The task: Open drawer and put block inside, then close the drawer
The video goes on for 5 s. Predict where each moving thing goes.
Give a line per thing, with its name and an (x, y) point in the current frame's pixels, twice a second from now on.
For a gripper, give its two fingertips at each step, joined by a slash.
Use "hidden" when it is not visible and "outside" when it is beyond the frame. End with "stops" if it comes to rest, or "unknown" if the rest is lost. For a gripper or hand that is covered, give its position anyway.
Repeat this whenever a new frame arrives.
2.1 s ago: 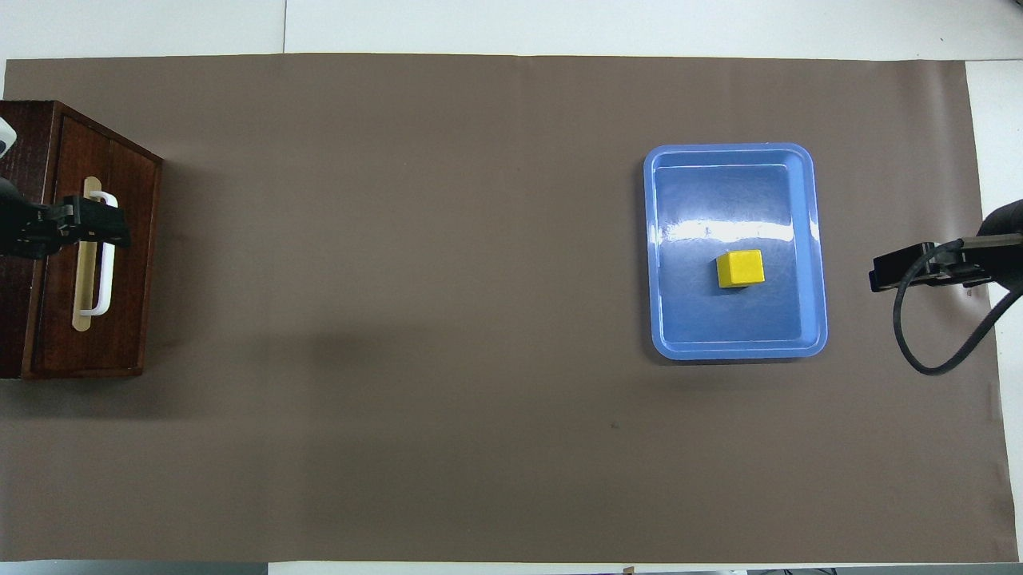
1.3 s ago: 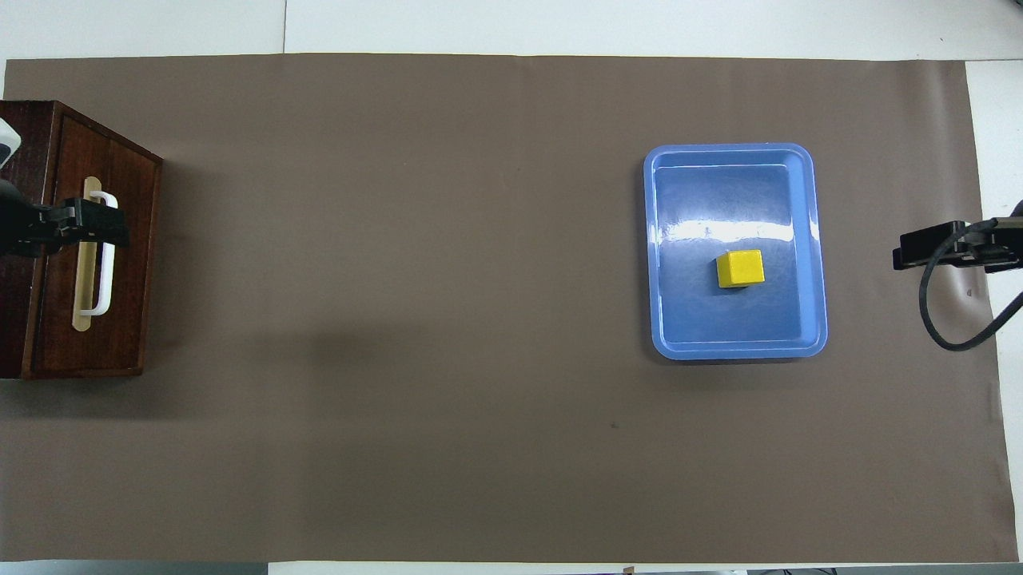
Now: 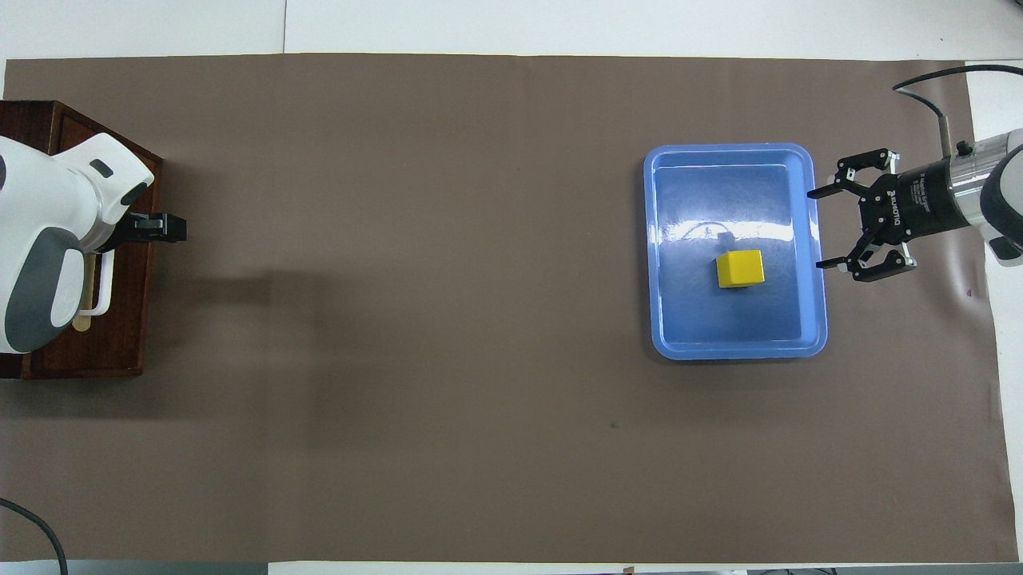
yellow block: (740, 268) (740, 268) (740, 268) (740, 268) (740, 268) (740, 268) (740, 269) (737, 271) (725, 240) (632, 209) (536, 224)
wooden drawer with white handle: (70, 248) (70, 248) (71, 248) (79, 248) (94, 248) (110, 248) (127, 248) stops
robot's left gripper: (168, 233)/(95, 234) (169, 236)/(97, 238) (178, 236)/(108, 236) (198, 232)/(130, 232) (232, 229)/(165, 230) (276, 230)/(210, 233) (297, 232)/(232, 235) (304, 233)/(239, 236) (295, 228)/(227, 232) (278, 214)/(206, 223) (271, 178)/(218, 230)
robot's right gripper: (818, 262)/(810, 198) (793, 282)/(787, 225) (775, 294)/(771, 238) (758, 298)/(755, 243) (742, 297)/(740, 243) (740, 300)/(739, 246) (737, 296)/(735, 250) (733, 290)/(731, 257) (725, 256)/(723, 222) (635, 225)/(634, 189) (535, 246)/(537, 210)

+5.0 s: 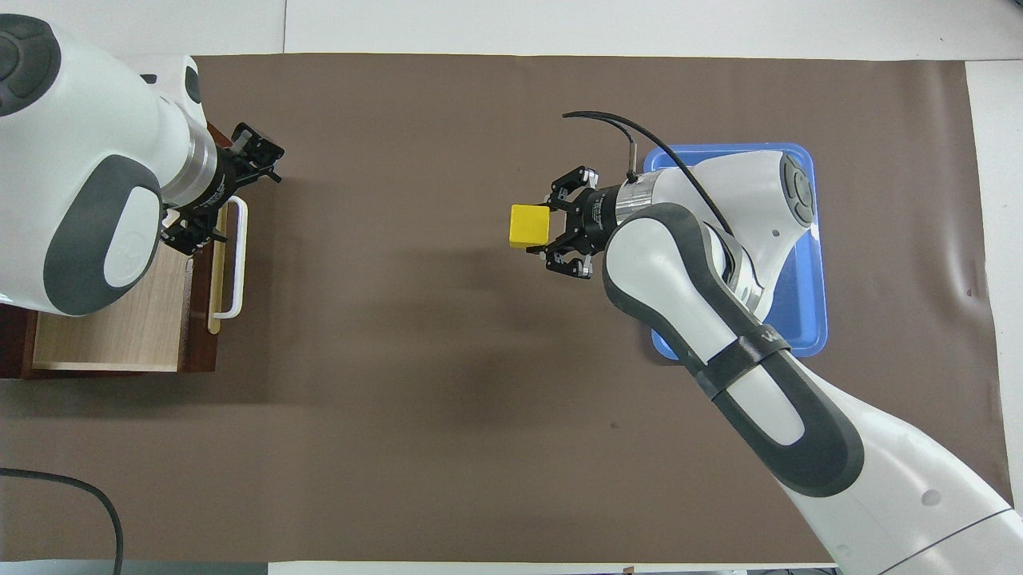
yellow block: (529, 225) (502, 230) (458, 224) (448, 243) (448, 245) (447, 246) (447, 247) (445, 248) (348, 223) (235, 200) (104, 203)
robot's left gripper: (269, 176)/(221, 232) (275, 156)/(275, 229) (382, 164)/(385, 235) (434, 195)/(440, 262) (428, 207)/(434, 271) (425, 214)/(434, 276) (431, 230)/(436, 267) (430, 230)/(435, 267) (382, 211)/(390, 249) (207, 177)/(213, 218) (89, 185)/(92, 226)
robot's right gripper: (531, 247)/(534, 211) (504, 250)/(506, 214) (461, 245)/(459, 208) (452, 265)/(450, 228) (452, 267)/(450, 230) (452, 267)/(450, 231) (452, 269)/(450, 233) (451, 269)/(449, 232) (472, 262)/(471, 200) (577, 231)/(578, 164) (708, 266)/(678, 200)

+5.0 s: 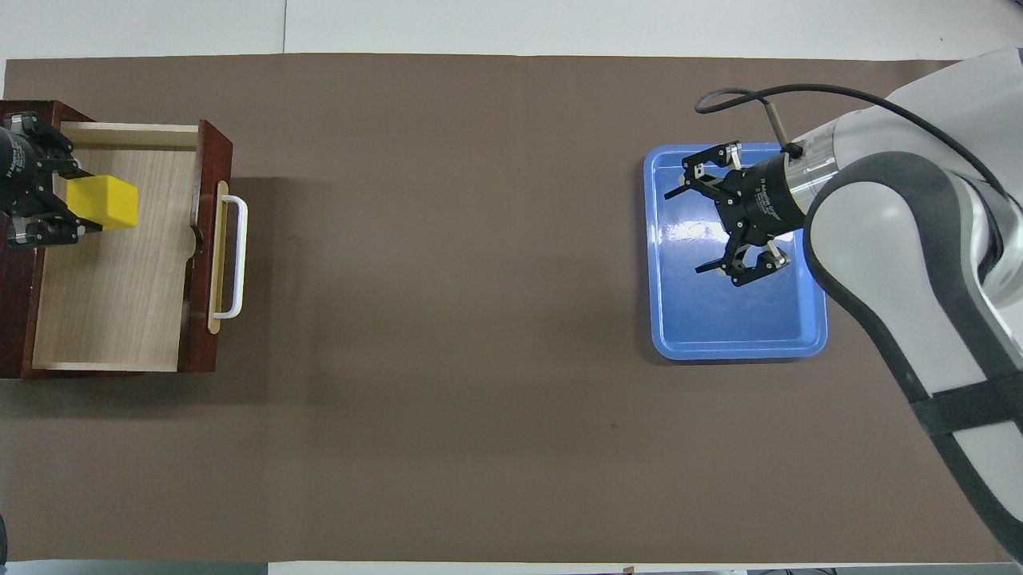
yellow block: (102, 201) (132, 225) (136, 235) (139, 238) hidden hidden (83, 238) hidden hidden hidden hidden
wooden drawer with white handle: (134, 248) (134, 248) (134, 248) (134, 248) (134, 248) (118, 247) (94, 247) (73, 248) stops
robot's left gripper: (88, 184)/(91, 225) (119, 208)/(121, 245) (116, 205)/(116, 264) (182, 174)/(184, 243) (251, 206)/(247, 270) (207, 203)/(204, 267) (130, 197)/(128, 262) (72, 203)/(68, 269) (70, 204)/(64, 270) (77, 209)/(46, 277) (114, 230)/(49, 283)
robot's right gripper: (700, 264)/(672, 198) (846, 284)/(785, 238) (936, 286)/(856, 264) (969, 263)/(884, 260) (949, 259)/(864, 258) stops

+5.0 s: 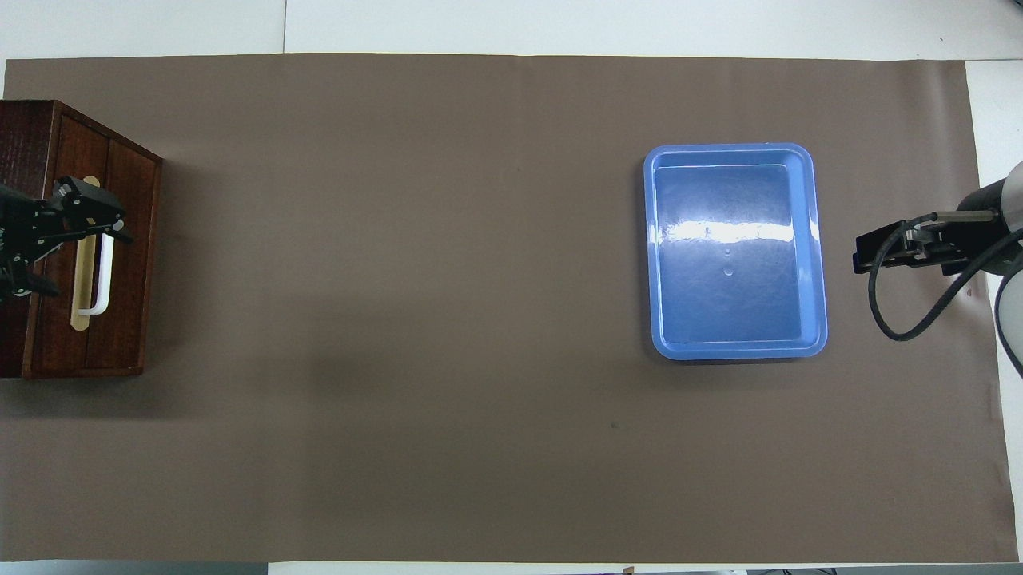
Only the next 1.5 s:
robot's left gripper: (119, 234)/(51, 285) (137, 266)/(55, 289) (139, 277)/(55, 288) (138, 274)/(55, 282)

